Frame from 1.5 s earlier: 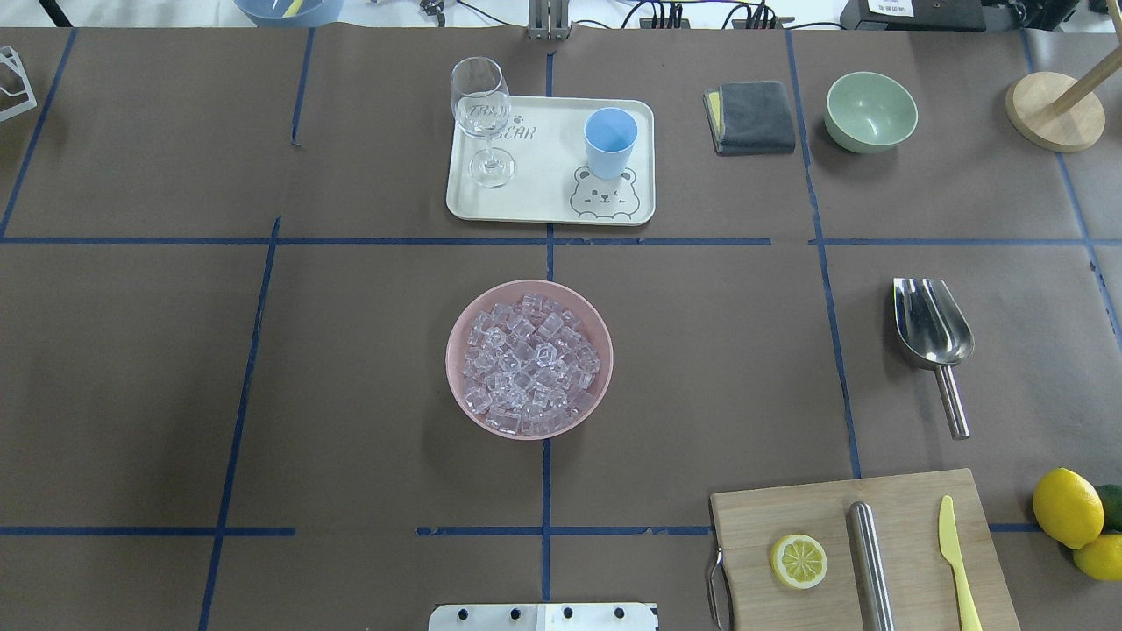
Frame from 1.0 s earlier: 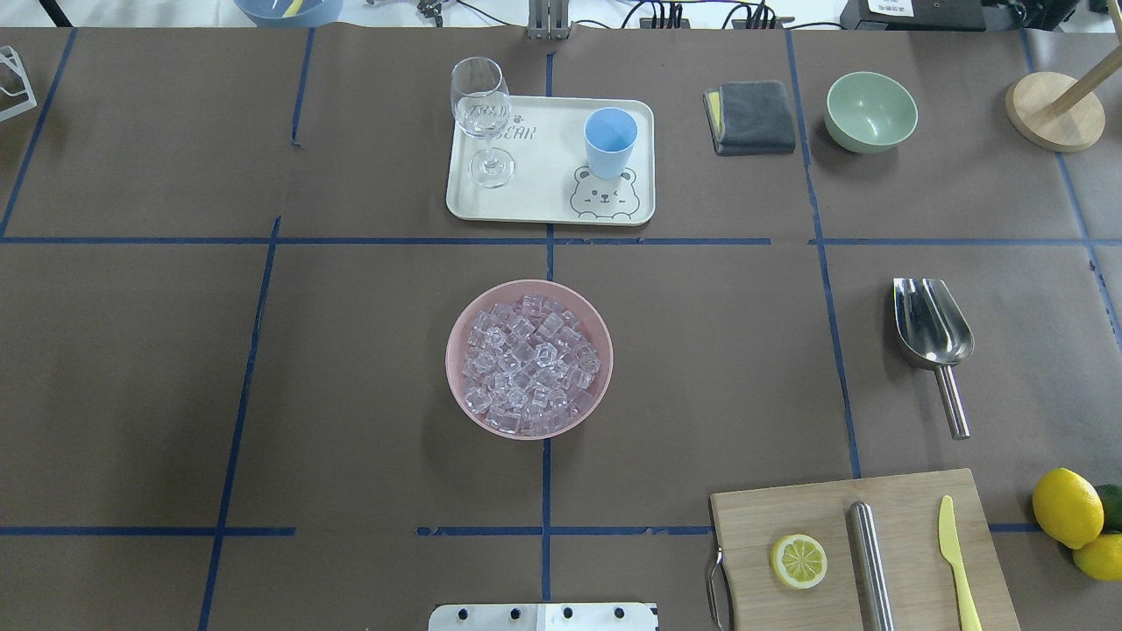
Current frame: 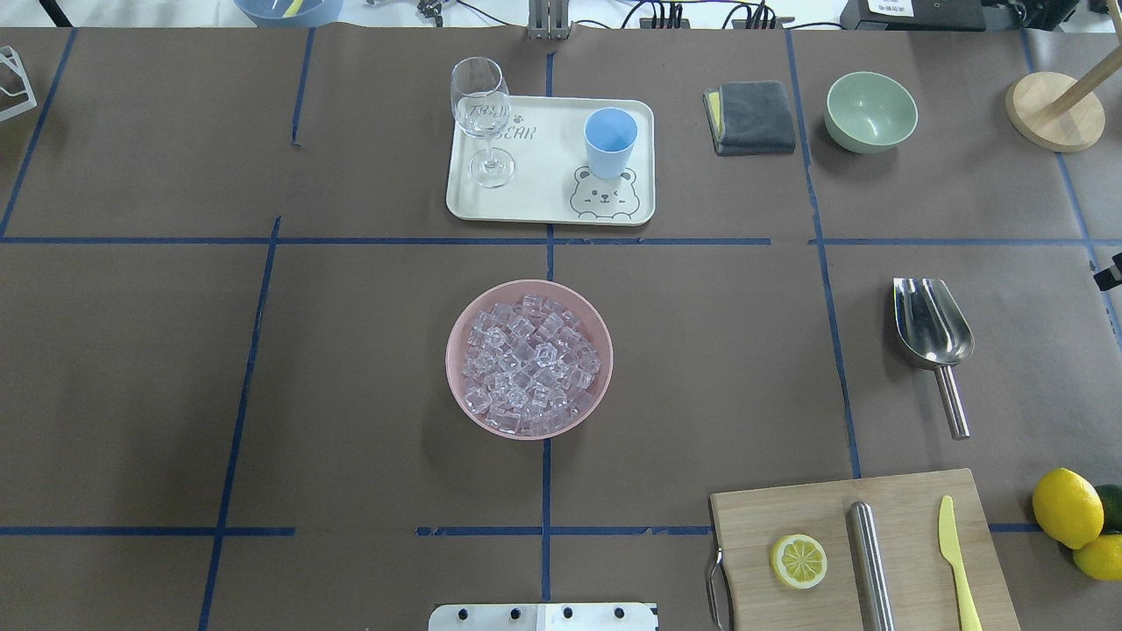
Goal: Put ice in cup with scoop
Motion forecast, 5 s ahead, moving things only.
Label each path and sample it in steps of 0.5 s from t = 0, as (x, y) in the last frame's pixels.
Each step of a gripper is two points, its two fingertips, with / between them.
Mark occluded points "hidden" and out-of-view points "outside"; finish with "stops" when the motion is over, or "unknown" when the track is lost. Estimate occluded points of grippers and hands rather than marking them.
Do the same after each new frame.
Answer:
metal scoop: (936, 344) (936, 344) (936, 344) (936, 344) (936, 344) (936, 344) (936, 344) (934, 344) (914, 340) (875, 330) (789, 318)
robot's right gripper: (1096, 286)/outside (987, 333)/(1042, 332) (955, 378)/(1014, 373) (955, 402)/(1016, 395) (932, 420)/(994, 411) (918, 424)/(981, 416) (908, 417)/(969, 409) (921, 414)/(950, 410) (921, 409)/(935, 407) (894, 404)/(908, 400) (817, 394)/(829, 387)

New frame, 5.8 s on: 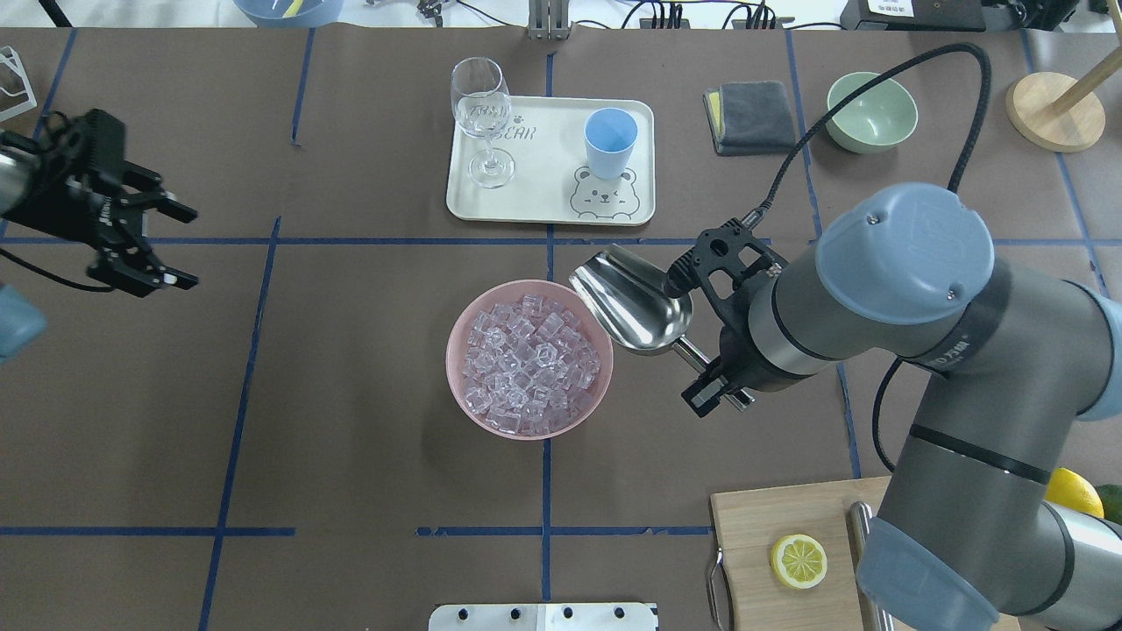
metal scoop: (650, 317) (651, 336) (652, 354) (648, 363) (641, 362) (634, 359) (624, 357) (622, 356) (619, 354) (613, 363) (608, 371)
robot's left gripper: (192, 225)/(190, 284) (350, 263)/(342, 324) (398, 284)/(390, 347) (408, 297)/(399, 360) (414, 301)/(404, 364) stops
robot's right gripper: (700, 391)/(713, 379) (709, 393)/(721, 379) (724, 404)/(734, 387) (720, 397)/(729, 380) (710, 392)/(719, 375) (709, 384)/(717, 366) (692, 377)/(699, 359) (699, 373)/(705, 355) (689, 370)/(695, 352) (684, 389)/(689, 371) (679, 400)/(683, 382)

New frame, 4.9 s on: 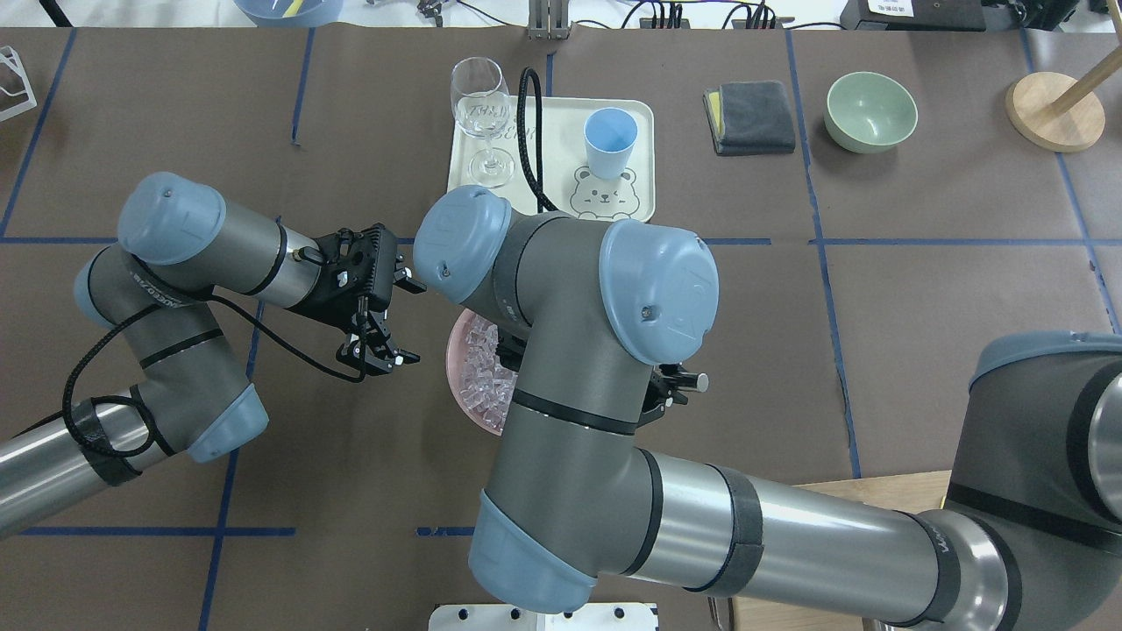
metal scoop: (608, 370) (601, 378) (593, 386) (590, 384) (587, 383) (587, 378) (584, 370) (579, 362) (579, 359) (586, 351) (621, 302)
clear ice cubes: hidden hidden (524, 366) (524, 365) (524, 363) (526, 359) (528, 353) (531, 347) (543, 348) (560, 342) (603, 292)
robot's left gripper: (419, 297)/(411, 360) (420, 297)/(412, 360) (424, 295)/(417, 358) (424, 294)/(418, 357) (423, 290)/(417, 354) (423, 288)/(417, 351) (422, 286)/(416, 350) (420, 283)/(415, 347) (421, 282)/(415, 346) (421, 281)/(415, 345) (416, 273)/(411, 338)
robot's right gripper: (680, 400)/(684, 381) (668, 400)/(671, 383) (666, 405)/(670, 389) (664, 407)/(668, 392) (668, 410)/(673, 394) (659, 409)/(664, 394) (652, 399)/(656, 384) (650, 397)/(654, 382) (653, 399)/(657, 384) (656, 399)/(661, 384) (690, 361)/(698, 348)

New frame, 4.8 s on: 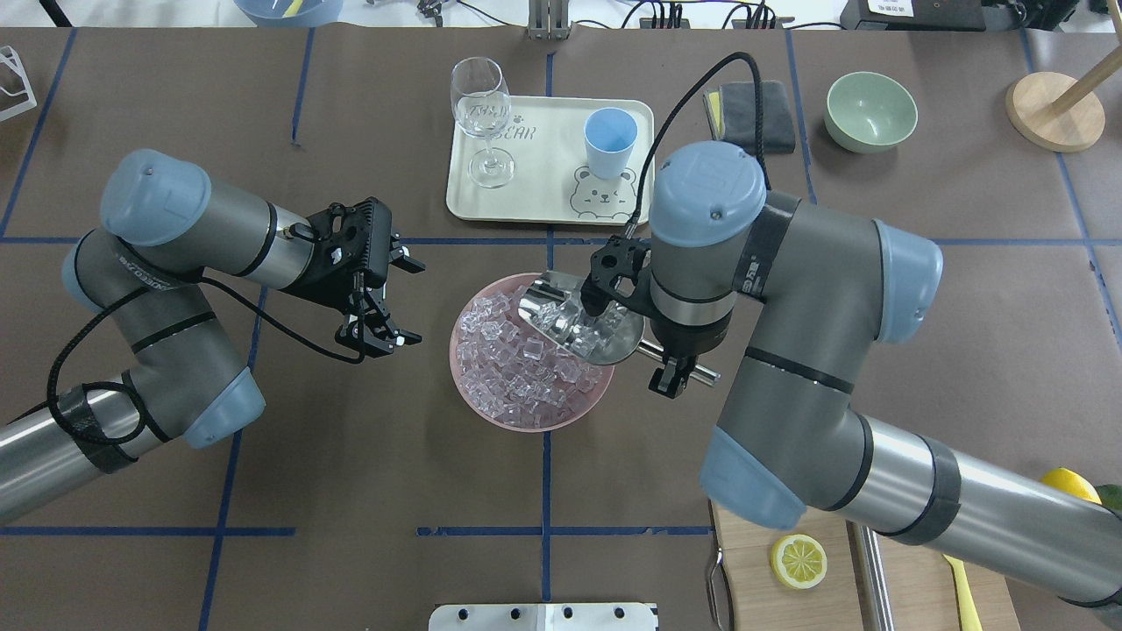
metal scoop: (605, 333) (641, 259) (657, 201) (665, 175) (667, 162) (671, 153) (674, 141) hidden hidden hidden (691, 119)
clear ice cubes: (584, 324) (626, 246) (643, 185) (652, 161) (651, 148) (652, 142) (641, 133) hidden hidden hidden hidden
robot's right gripper: (676, 383)/(682, 368) (704, 329)/(714, 317) (706, 278)/(718, 269) (703, 247)/(716, 238) (704, 230)/(717, 222) (717, 218)/(729, 210) (722, 205)/(733, 196) (734, 193)/(745, 183) (738, 178)/(748, 167) (748, 166)/(757, 154) (755, 162)/(764, 149)

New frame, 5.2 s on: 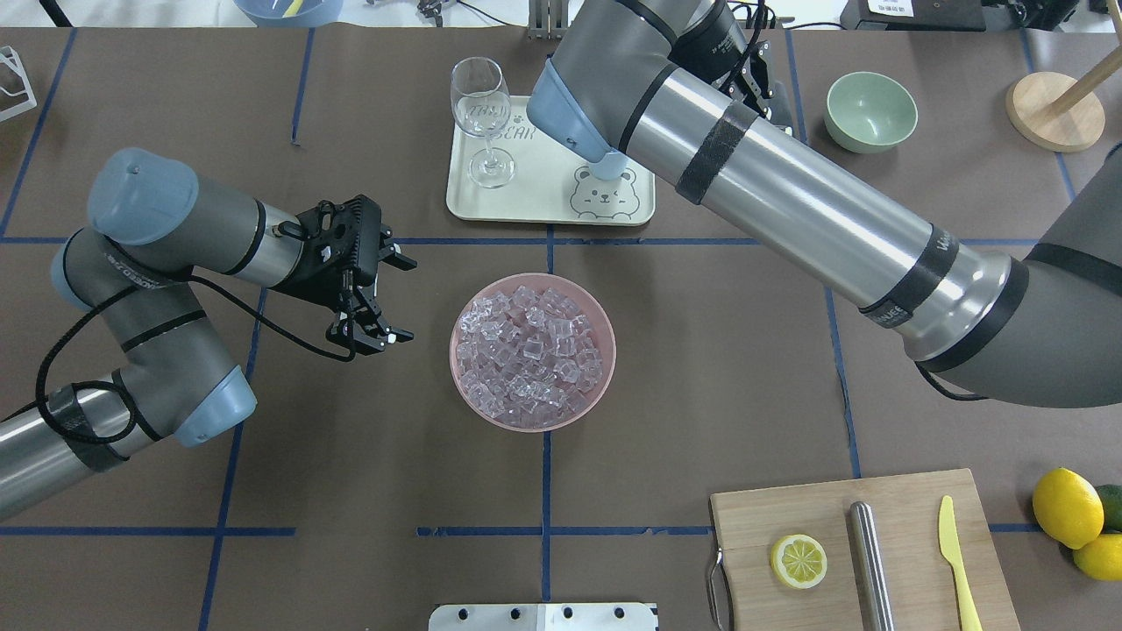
metal scoop: (691, 119) (694, 119) hidden (759, 154) (838, 181) (911, 237) (920, 284) (914, 317) (911, 331) (910, 341) (911, 344)
robot's left gripper: (410, 274)/(405, 338) (411, 274)/(405, 338) (412, 273)/(407, 338) (410, 272)/(405, 337) (408, 271)/(404, 335) (404, 263)/(400, 328) (399, 255)/(396, 319) (393, 245)/(391, 310) stops
robot's right gripper: (759, 160)/(768, 147) (764, 159)/(771, 145) (757, 174)/(766, 161) (789, 209)/(801, 199) (871, 269)/(887, 262) (931, 329)/(949, 325) (936, 376)/(952, 374) (907, 402)/(922, 401) (906, 414)/(921, 413) (907, 422)/(922, 422) (907, 427)/(922, 427)

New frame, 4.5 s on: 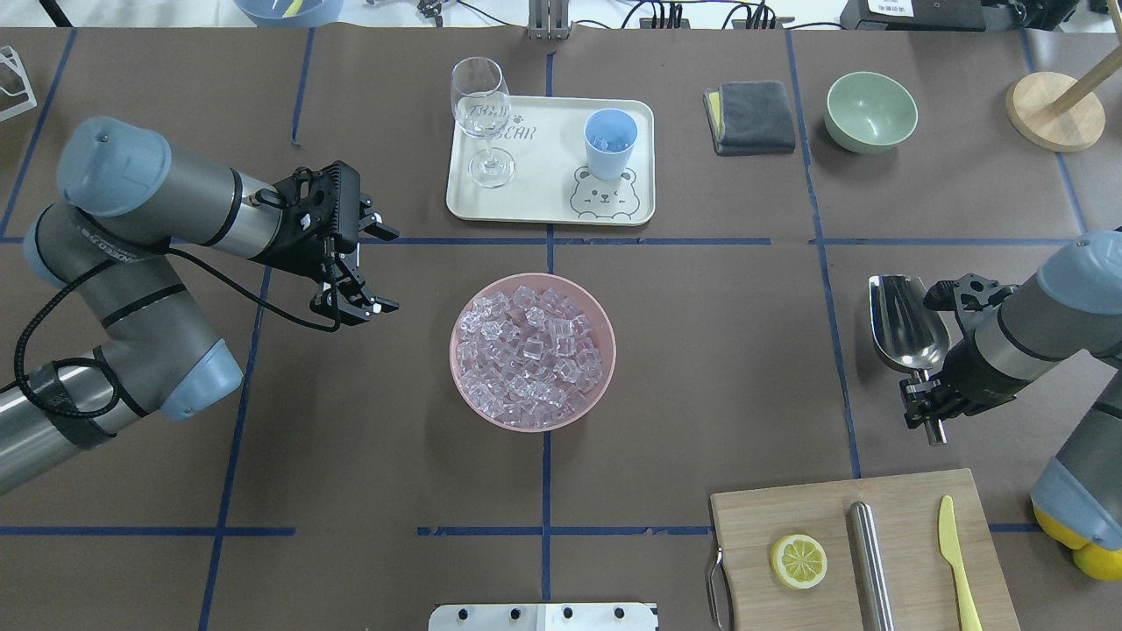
robot's left gripper: (393, 244)/(391, 309) (394, 244)/(391, 308) (394, 244)/(391, 308) (394, 243)/(391, 307) (392, 241)/(390, 305) (312, 217)/(315, 281) (131, 159)/(152, 219) outside/(4, 193) outside outside outside
robot's right gripper: (907, 422)/(922, 422) (907, 427)/(922, 427) (907, 427)/(922, 427) (898, 426)/(928, 426) (883, 419)/(946, 418) (904, 370)/(968, 372) (972, 316)/(1037, 318) (1050, 289)/(1116, 283) (1066, 275)/outside (1073, 267)/outside (1081, 268)/outside

